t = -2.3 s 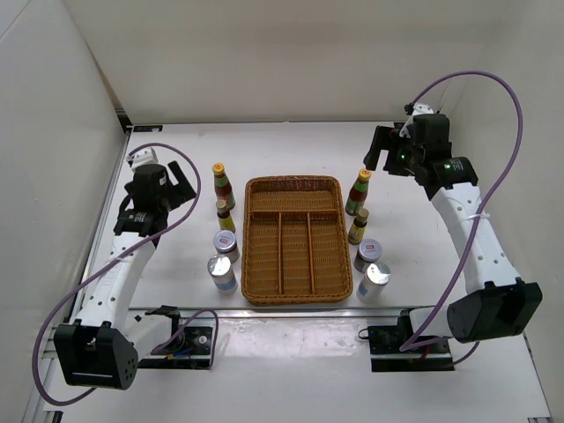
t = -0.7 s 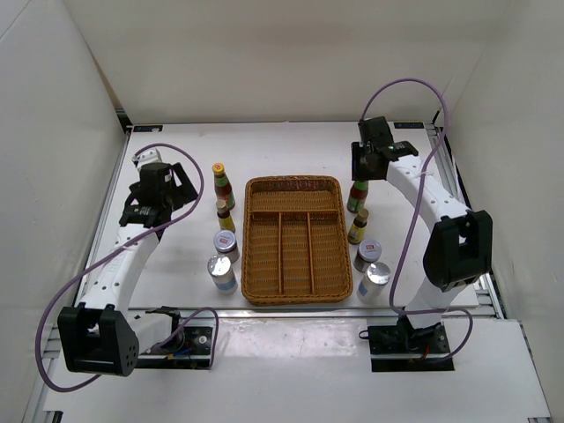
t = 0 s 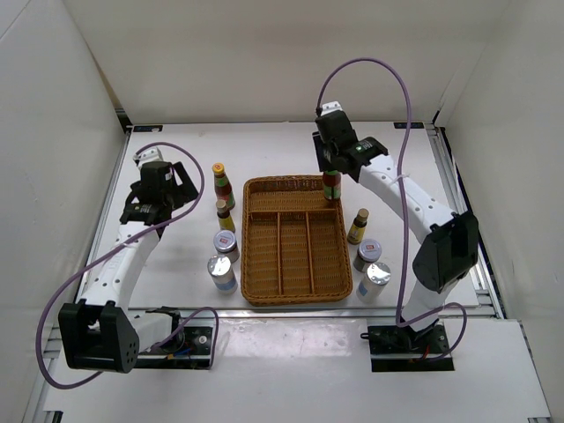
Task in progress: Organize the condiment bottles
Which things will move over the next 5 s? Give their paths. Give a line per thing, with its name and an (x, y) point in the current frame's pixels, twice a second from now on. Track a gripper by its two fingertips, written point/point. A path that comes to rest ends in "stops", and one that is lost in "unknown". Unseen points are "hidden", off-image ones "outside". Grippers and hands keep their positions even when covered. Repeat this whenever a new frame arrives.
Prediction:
red sauce bottle with yellow cap: (331, 179) (319, 177) (311, 186) (312, 196) stops
red sauce bottle with yellow cap: (223, 186) (223, 186) (223, 186) (223, 186) (223, 186) (223, 186) (225, 186) (232, 164) (251, 163) (262, 179) (261, 184)
robot's left gripper: (163, 201)/(190, 189) (165, 202)/(193, 190) (166, 203)/(193, 191) (172, 197)/(199, 186) (206, 167)/(234, 160) (208, 173)/(234, 167) (214, 173)/(226, 171) (208, 149)/(221, 148) (251, 148)/(264, 148) (254, 166)/(267, 166) (249, 165)/(270, 164)
robot's right gripper: (324, 161)/(335, 158) (315, 158)/(326, 155) (306, 167)/(316, 165) (300, 162)/(329, 158) (305, 148)/(336, 142) (313, 165)/(344, 159) (311, 170)/(341, 164) (311, 174)/(341, 167) (312, 175)/(341, 170) (311, 182)/(337, 177) (306, 193)/(328, 189)

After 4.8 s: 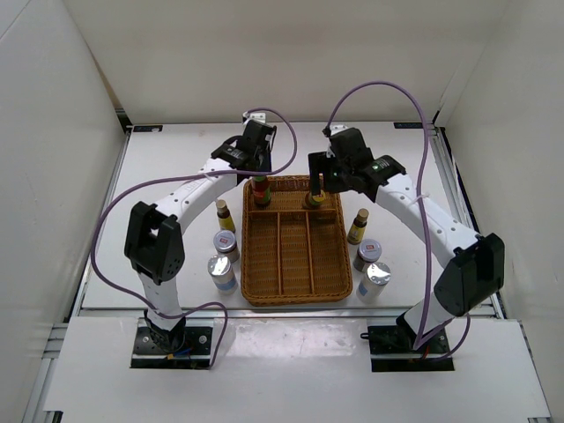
small yellow-label bottle: (225, 217) (225, 217) (225, 217) (225, 217) (225, 217) (225, 217) (225, 217) (225, 217) (223, 209) (233, 195) (262, 207)
robot's left gripper: (253, 168)/(265, 168) (247, 164)/(273, 162) (225, 151)/(256, 148) (195, 168)/(227, 163) (194, 176)/(225, 171) (190, 184)/(222, 180) (200, 200)/(230, 196) (210, 207)/(228, 205) (214, 206)/(225, 204) (222, 180)/(233, 179) (253, 196)/(264, 196)
robot's right gripper: (310, 188)/(334, 184) (305, 199)/(326, 196) (314, 198)/(325, 196) (309, 184)/(320, 181) (308, 178)/(319, 176) (303, 177)/(327, 172) (334, 158)/(367, 156) (349, 188)/(377, 188) (348, 199)/(371, 200) (347, 203)/(370, 204) (348, 205)/(370, 205)

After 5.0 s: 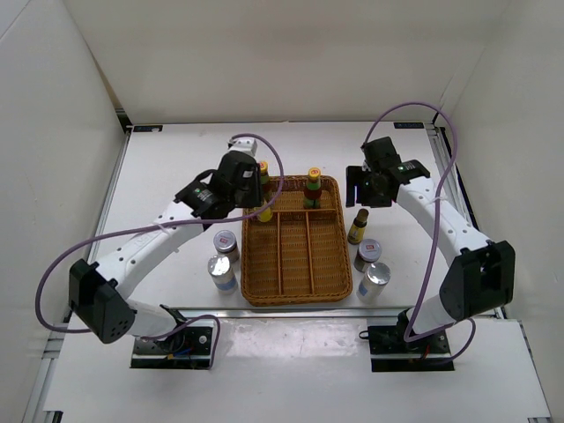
small yellow-label bottle: (262, 206) (265, 224) (265, 223) (265, 223) (265, 223) (265, 223) hidden hidden hidden (265, 223) (265, 223)
small yellow-label bottle: (358, 226) (358, 226) (358, 226) (340, 221) (321, 216) (283, 250) (268, 252) (264, 264) stops
robot's left gripper: (251, 194)/(263, 194) (259, 213)/(270, 213) (253, 211)/(277, 212) (232, 182)/(265, 183) (190, 193)/(225, 190) (185, 193)/(219, 189) (176, 199)/(210, 194) (160, 204)/(194, 197) stops
robot's right gripper: (348, 205)/(370, 205) (350, 209)/(369, 209) (351, 215)/(367, 215) (361, 219)/(370, 219) (330, 196)/(339, 193) (279, 247)/(287, 241) (254, 241)/(262, 235) (255, 254)/(263, 248) (256, 252)/(283, 232) (347, 252)/(383, 253) (352, 265)/(385, 279)

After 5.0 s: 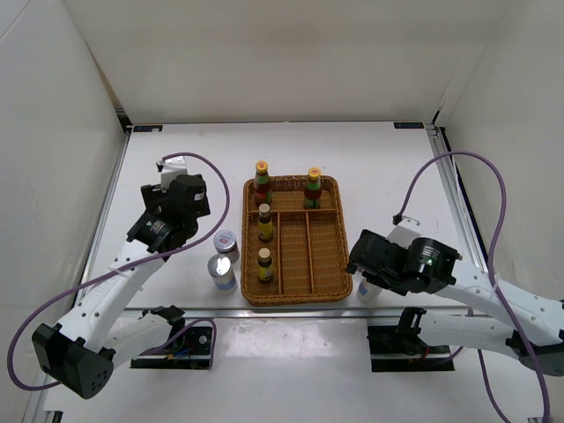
blue-label shaker with silver lid: (374, 281) (374, 281) (374, 281) (372, 280) (364, 266) (320, 243) (317, 236) (295, 227) (287, 223) stops
robot's right gripper: (352, 265)/(385, 279) (358, 267)/(388, 283) (360, 272)/(390, 286) (365, 275)/(385, 284) (360, 266)/(381, 275) (306, 228)/(330, 228) (304, 226)/(324, 221) (283, 215)/(303, 209) (278, 210)/(295, 204) (292, 213)/(292, 213) (284, 206)/(309, 199)

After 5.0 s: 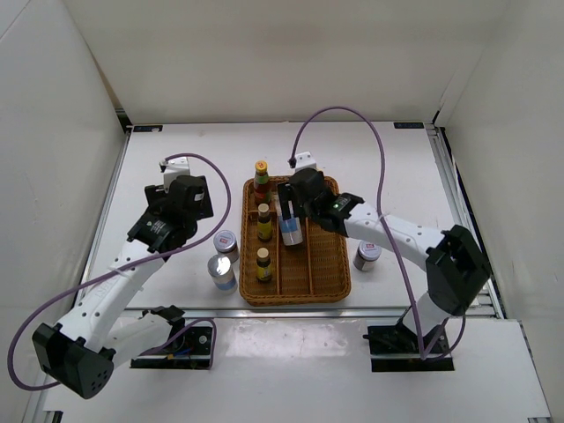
robot's left gripper: (166, 207)/(199, 201) (167, 208)/(200, 202) (167, 208)/(200, 202) (167, 208)/(200, 202) (167, 208)/(200, 202) (169, 208)/(202, 203) (172, 209)/(204, 205) (169, 209)/(203, 202) (187, 230)/(217, 221) (204, 255)/(233, 247) (205, 265)/(233, 258)
robot's right gripper: (284, 206)/(309, 199) (274, 208)/(298, 199) (274, 207)/(297, 199) (276, 206)/(293, 200) (281, 204)/(299, 198) (274, 207)/(291, 198) (276, 204)/(293, 196) (275, 210)/(296, 200) (276, 205)/(303, 194) (282, 198)/(311, 188) (290, 200)/(319, 191)

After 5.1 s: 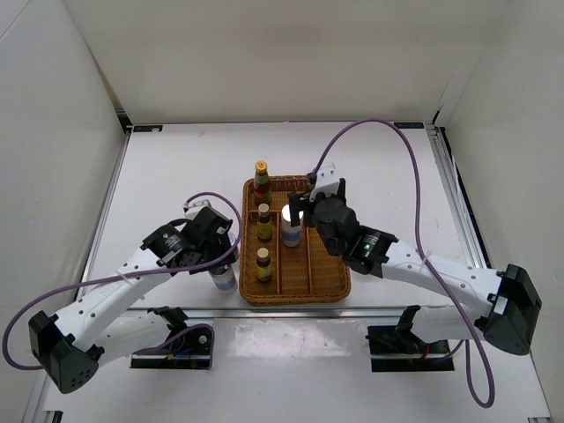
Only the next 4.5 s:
blue-label shaker with silver lid: (222, 274) (220, 240) (243, 209) (290, 218) (293, 244) (292, 249) stops
short spice jar with white lid: hidden (368, 255) (368, 255) (368, 255) (368, 255) (368, 255) (368, 255) (368, 255) (368, 252) (358, 233)
robot's left gripper: (208, 265)/(231, 259) (204, 245)/(227, 239) (223, 191)/(248, 186) (287, 204)/(313, 207) (287, 229)/(310, 233) (287, 237)/(309, 241) (282, 237)/(313, 242) (277, 214)/(311, 217) (182, 197)/(219, 191) (171, 228)/(205, 222)
robot's right gripper: (292, 200)/(322, 191) (304, 196)/(335, 190) (321, 192)/(353, 190) (341, 192)/(374, 193) (354, 202)/(389, 205) (356, 215)/(390, 219) (356, 226)/(387, 232) (351, 239)/(381, 246) (357, 251)/(376, 258) (351, 229)/(373, 234)

